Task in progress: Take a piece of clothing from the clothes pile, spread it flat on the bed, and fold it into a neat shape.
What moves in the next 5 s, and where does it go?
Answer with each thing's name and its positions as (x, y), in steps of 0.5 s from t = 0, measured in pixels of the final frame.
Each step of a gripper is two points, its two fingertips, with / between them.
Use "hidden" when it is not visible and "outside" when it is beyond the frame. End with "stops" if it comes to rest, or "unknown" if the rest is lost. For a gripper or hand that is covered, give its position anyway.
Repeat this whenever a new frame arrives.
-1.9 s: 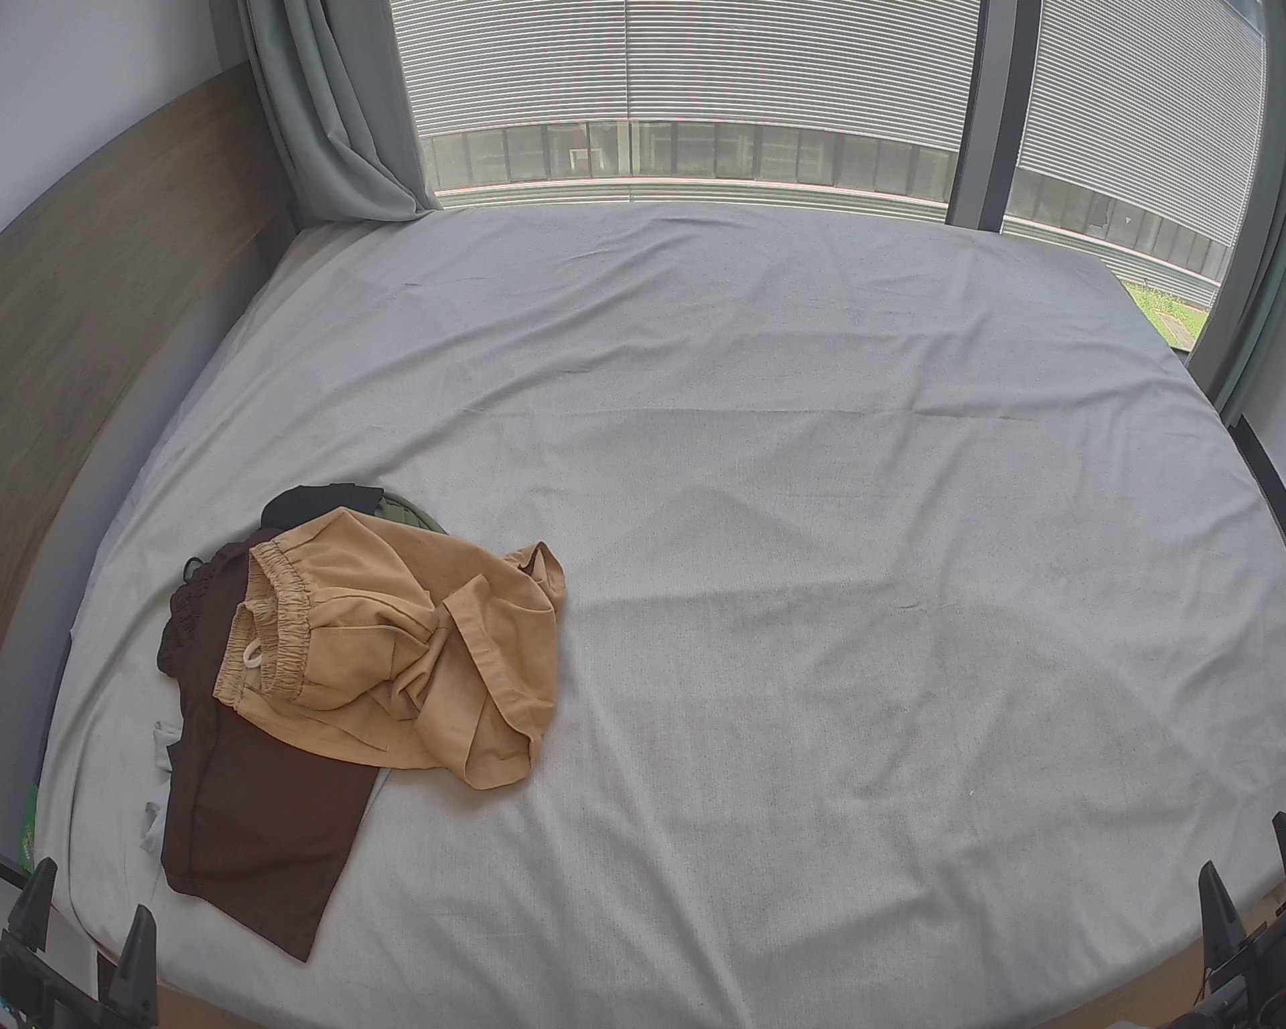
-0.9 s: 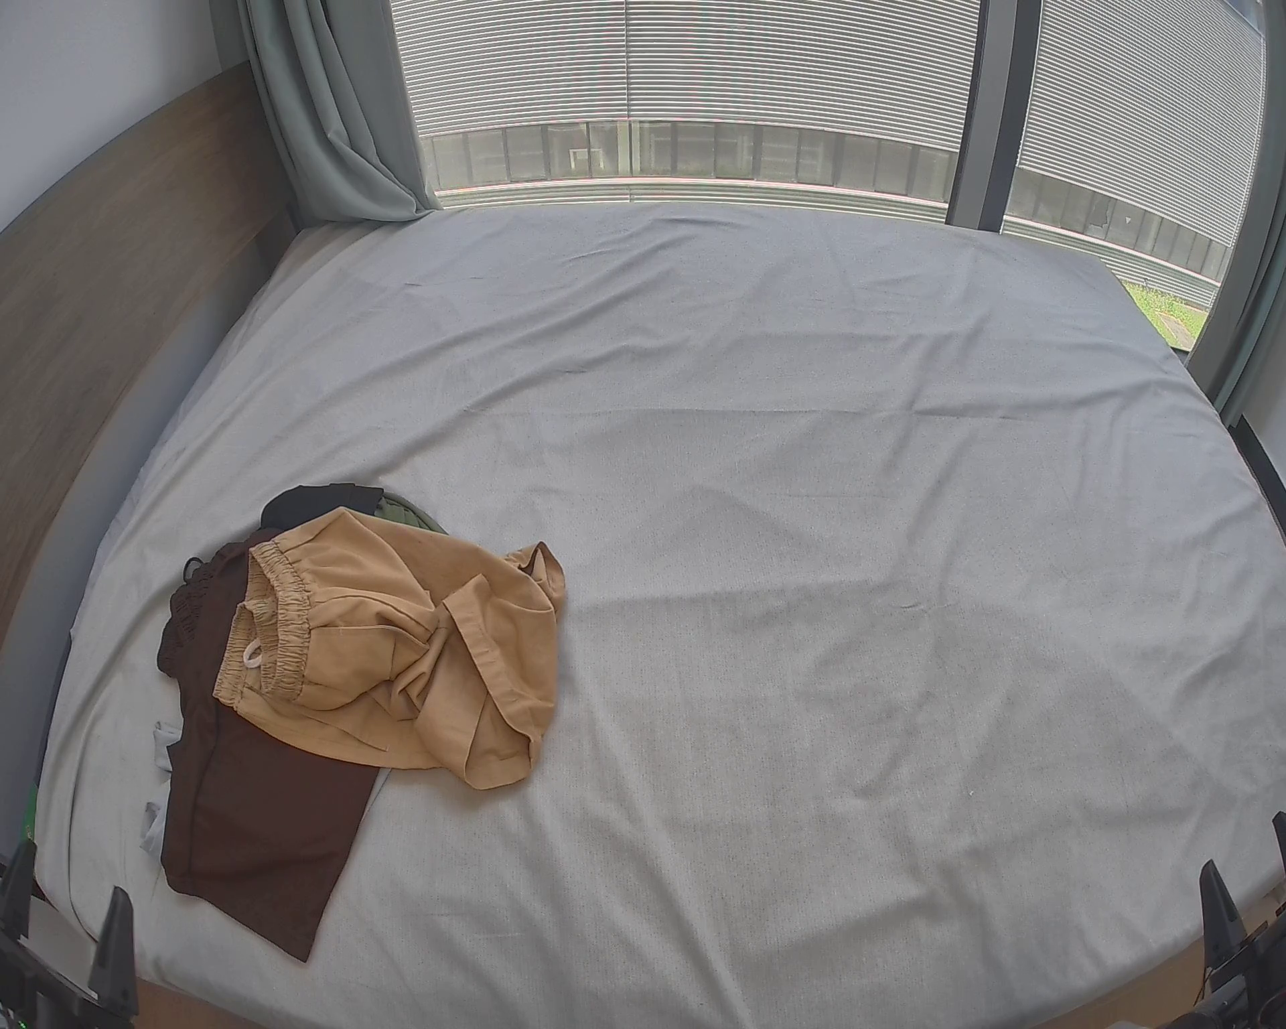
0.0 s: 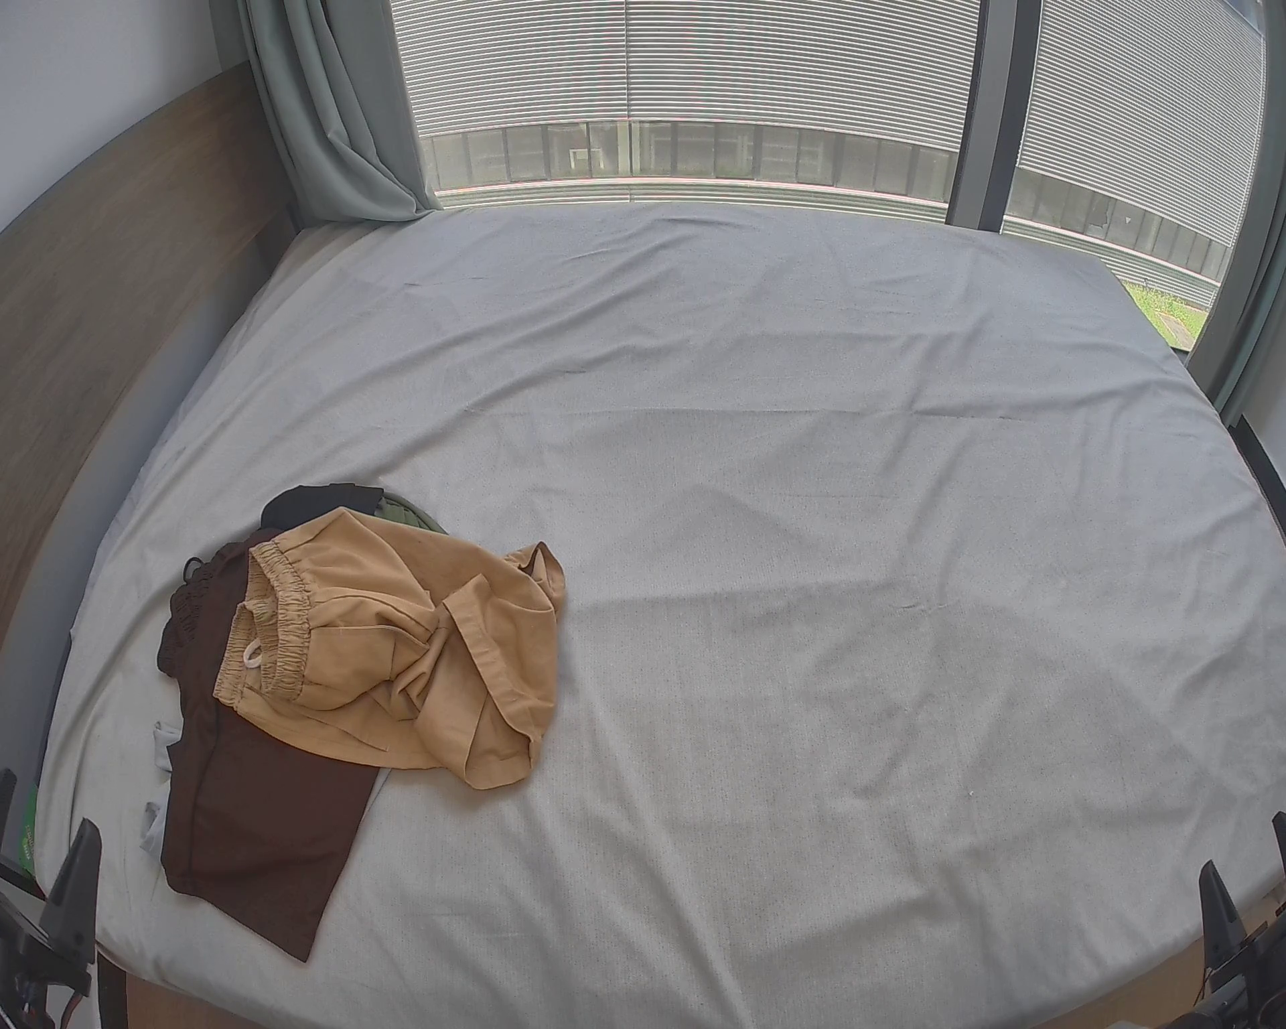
robot's left gripper: (15, 775)/(92, 825) (20, 705)/(93, 755) (47, 680)/(127, 719) (72, 606)/(154, 634) (113, 579)/(188, 601) (167, 565)/(238, 581) (191, 539)/(252, 553) (199, 578)/(246, 588) (211, 588)/(256, 588) (222, 595)/(267, 595) (229, 617)/(274, 611)

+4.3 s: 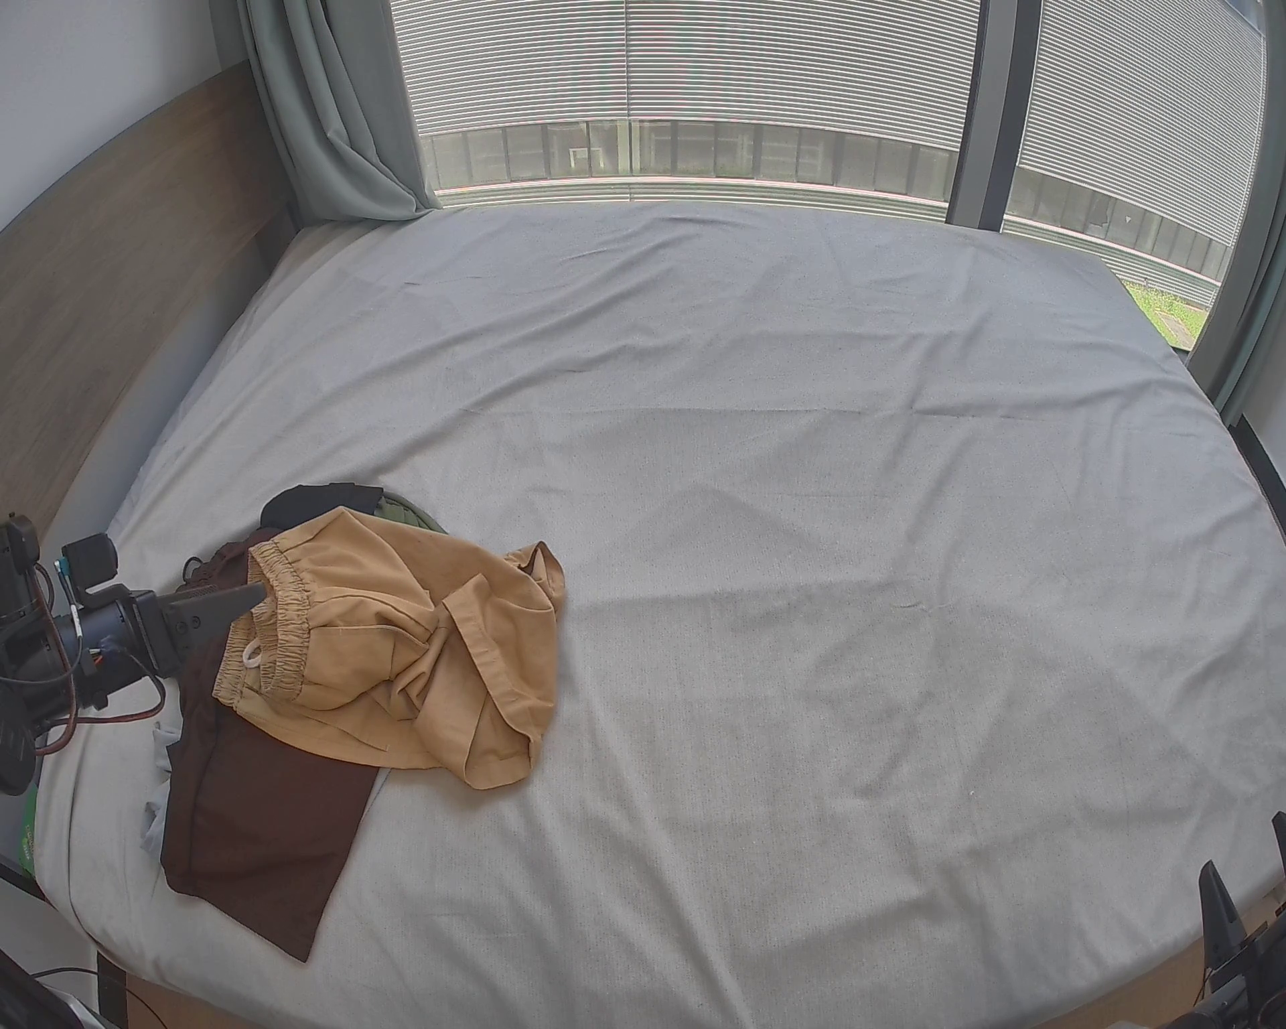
robot's left gripper: (218, 594)/(263, 593) (224, 610)/(269, 606) (239, 624)/(285, 617) (270, 632)/(318, 627) (312, 619)/(361, 609) (326, 627)/(364, 620) (342, 611)/(345, 610) (344, 578)/(347, 576) (338, 563)/(340, 561) (336, 559)/(338, 558) (328, 554)/(330, 553)

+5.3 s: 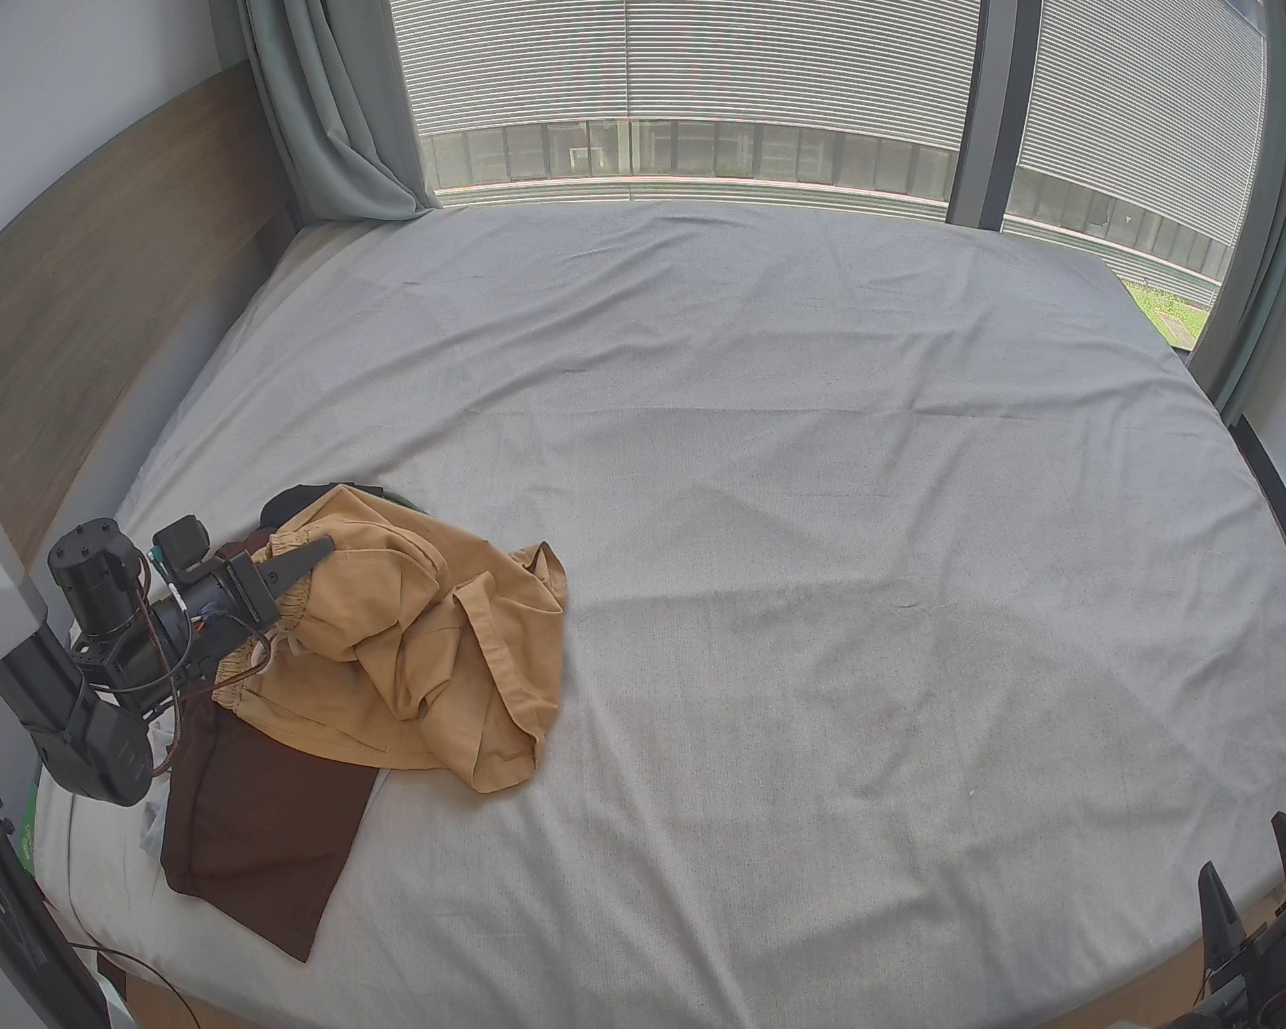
tan drawstring shorts: (400, 639) (406, 637) (411, 637) (417, 637) (425, 639) (443, 643) (489, 631) (547, 614) (601, 626) (675, 657) (796, 679)
robot's left gripper: (329, 547)/(331, 546) (344, 519)/(346, 518) (355, 514)/(357, 512) (371, 508)/(372, 507) (413, 534)/(415, 534) (452, 563)/(454, 564) (474, 496)/(476, 493) (544, 426)/(547, 423) (657, 406)/(662, 402) (804, 468)/(810, 464) (955, 434)/(962, 430)

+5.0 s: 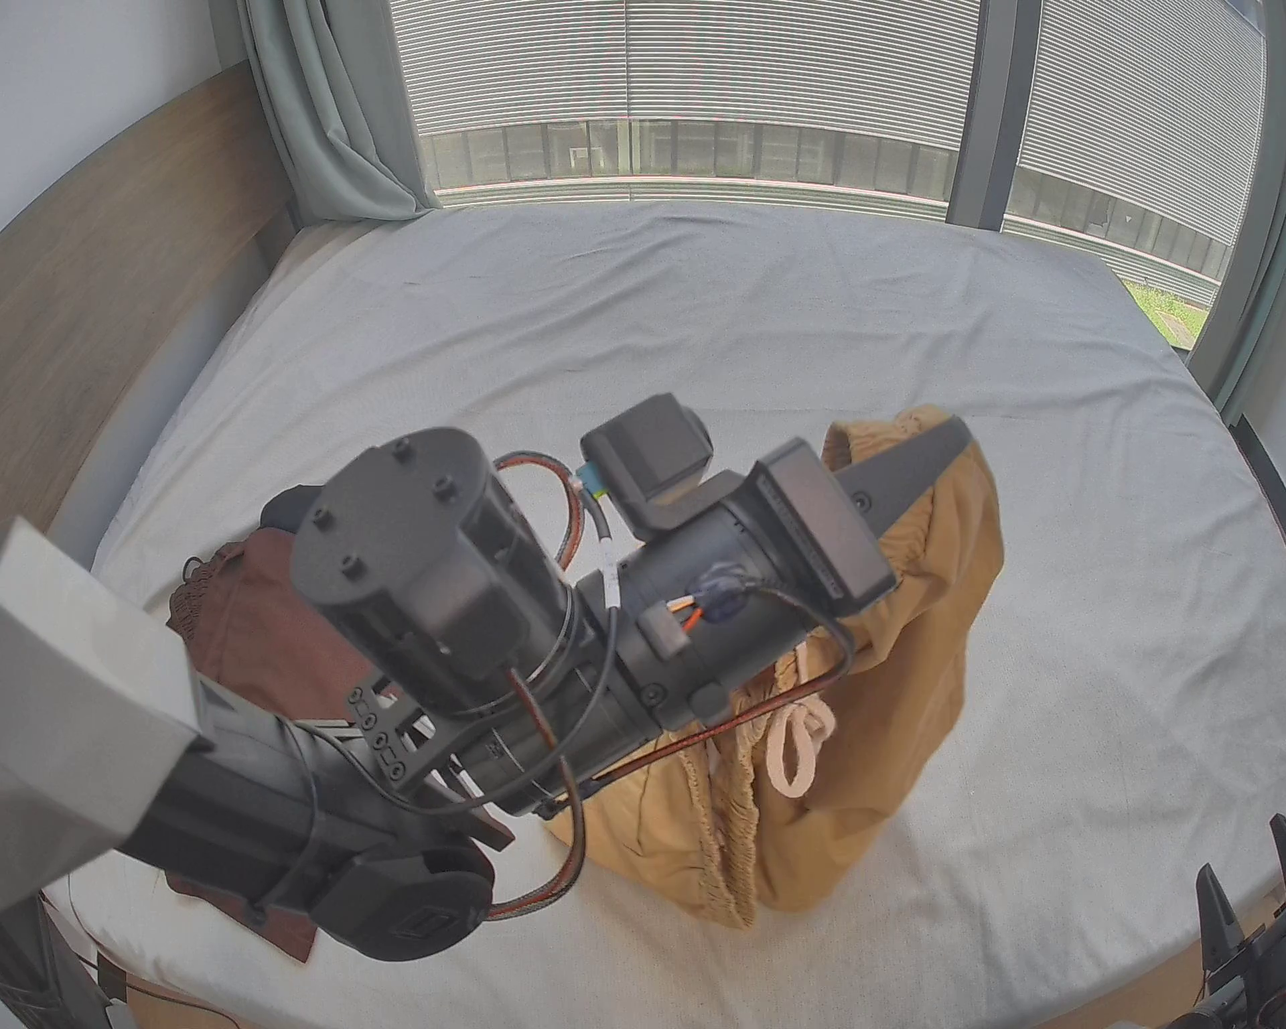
tan drawstring shorts: (796, 679) (791, 653) (729, 685) (678, 718) (669, 725) (664, 730) stops
robot's left gripper: (955, 434)/(962, 430) (885, 260)/(889, 250) (701, 499)/(705, 496) (603, 541)/(606, 539) (511, 570)/(516, 570) (472, 591)/(477, 590) (465, 593)/(469, 593) (462, 586)/(466, 585) (463, 584)/(467, 583) (457, 580)/(461, 580) (454, 573)/(458, 573)
robot's right gripper: (1206, 866)/(1275, 817) (1207, 865)/(1275, 817) (1208, 864)/(1276, 816) (1207, 865)/(1275, 816) (1207, 865)/(1275, 816) (1207, 866)/(1275, 817) (1208, 864)/(1276, 815) (1280, 802)/outside (1251, 771)/outside (1202, 723)/(1238, 680) (1118, 691)/(1156, 648)

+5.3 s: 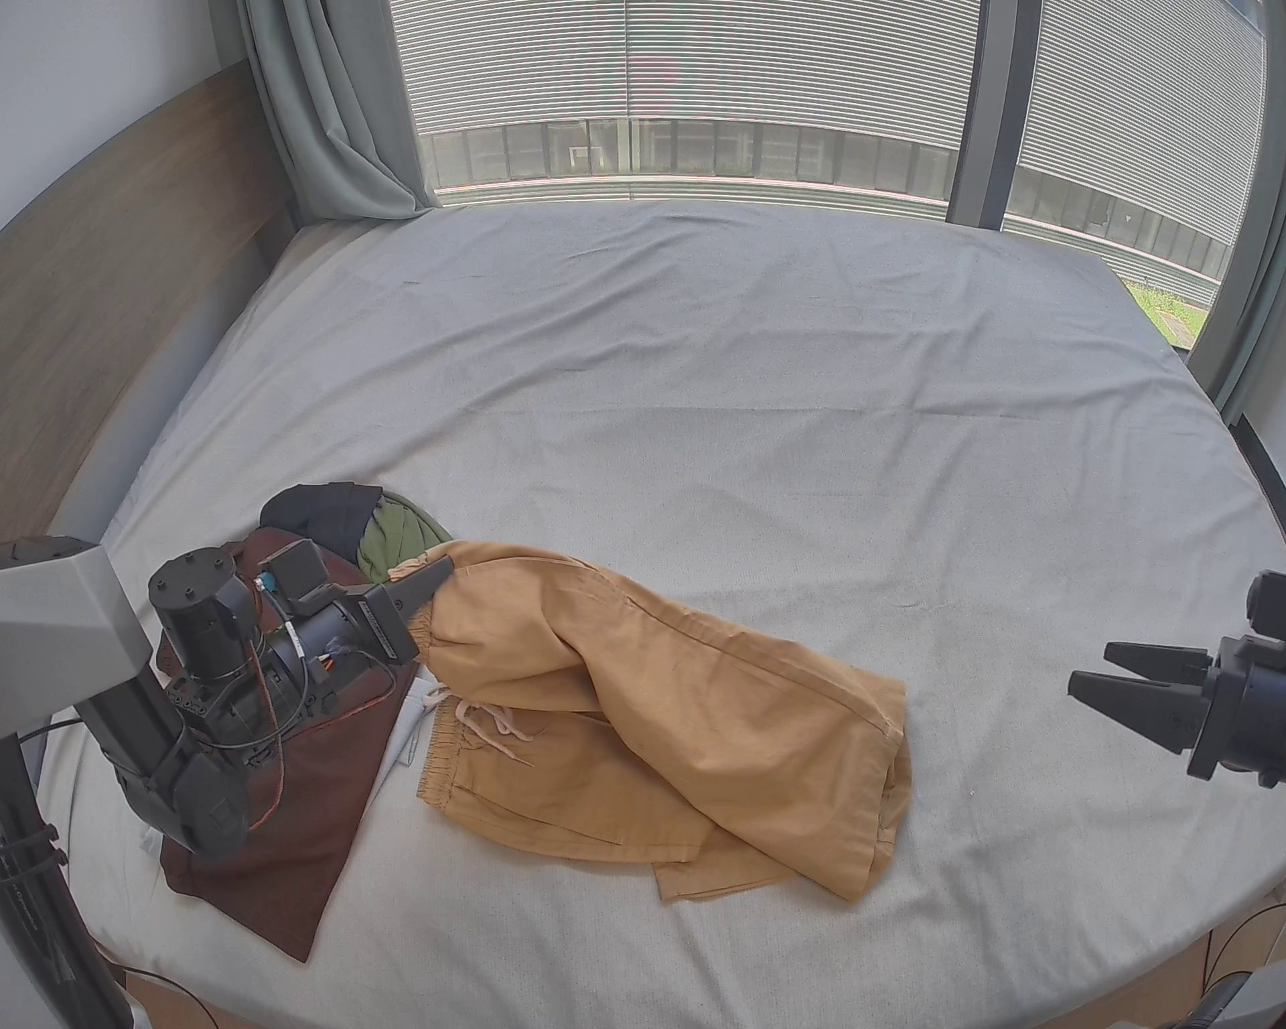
robot's left gripper: (445, 567)/(449, 566) (445, 573)/(449, 573) (433, 575)/(437, 574) (435, 585)/(439, 585) stops
robot's right gripper: (1075, 675)/(1110, 645) (996, 723)/(1041, 706) (957, 714)/(1005, 711) (918, 716)/(969, 716) (890, 729)/(940, 734) (868, 748)/(917, 755) (849, 746)/(898, 755) (829, 740)/(877, 749) (834, 727)/(881, 733) (837, 714)/(881, 717) (822, 721)/(868, 727)

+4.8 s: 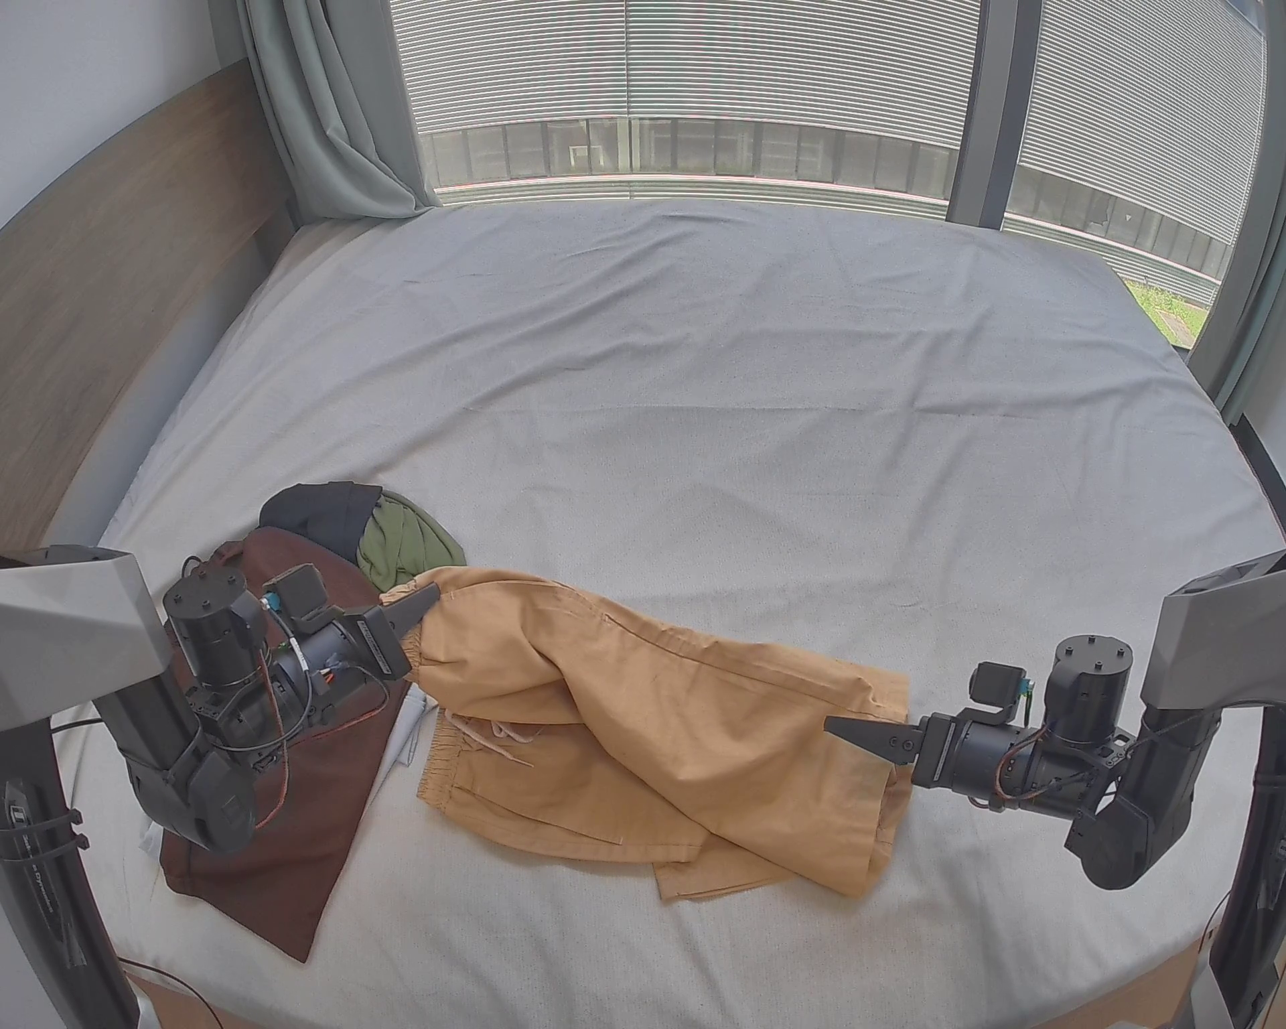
tan drawstring shorts: (657, 730) (655, 730) (655, 726) (657, 716) (658, 707) (661, 693) (661, 685) (661, 679) (661, 671) (661, 660) (661, 648)
robot's left gripper: (433, 593)/(437, 593) (432, 591)/(436, 590) (432, 589)/(436, 588) (430, 586)/(435, 585) (426, 554)/(430, 553) (421, 527)/(425, 526) (419, 512)/(422, 511) (415, 502)/(419, 501) (405, 496)/(409, 495) (400, 490)/(404, 489) (394, 482)/(398, 481)
robot's right gripper: (829, 718)/(874, 723) (809, 723)/(856, 728) (816, 694)/(853, 706) (841, 687)/(843, 687) (858, 645)/(860, 646) (867, 582)/(868, 583) (871, 570)/(873, 570) (881, 563)/(883, 564) (888, 552)/(890, 552) (904, 524)/(906, 525) (910, 501)/(911, 502)

